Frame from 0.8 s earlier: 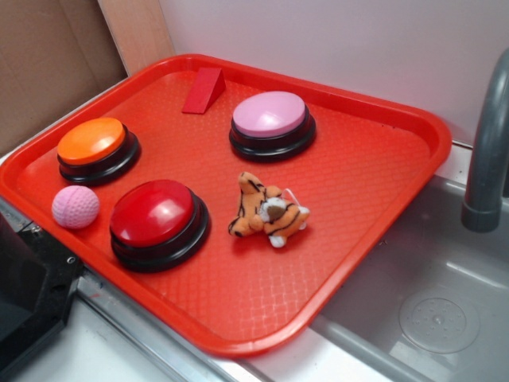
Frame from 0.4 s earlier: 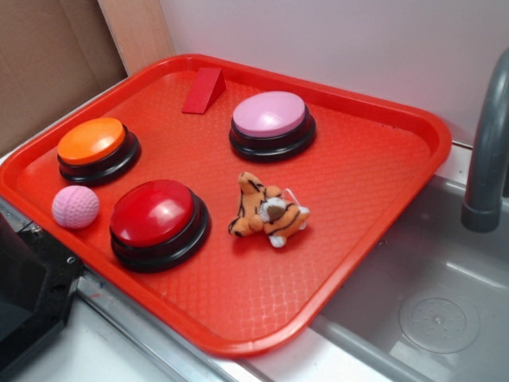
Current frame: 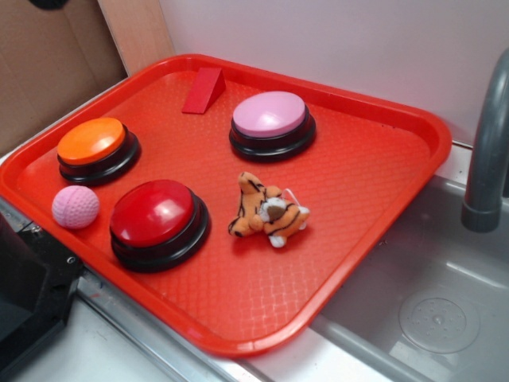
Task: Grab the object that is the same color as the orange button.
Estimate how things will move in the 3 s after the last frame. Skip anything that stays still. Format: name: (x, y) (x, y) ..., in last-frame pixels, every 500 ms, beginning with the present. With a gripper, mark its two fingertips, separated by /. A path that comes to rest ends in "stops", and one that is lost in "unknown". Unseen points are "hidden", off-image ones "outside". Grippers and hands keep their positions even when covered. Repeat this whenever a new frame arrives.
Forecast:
orange plush tiger: (267, 213) (267, 213) (267, 213) (267, 213) (263, 214) (247, 150) (175, 47)
robot's right gripper: outside/(72, 17) (198, 53)/(181, 94) (266, 146)/(230, 191) (278, 194)/(254, 243) (273, 216)/(251, 260) (247, 161)/(242, 189) (155, 61)/(169, 75)

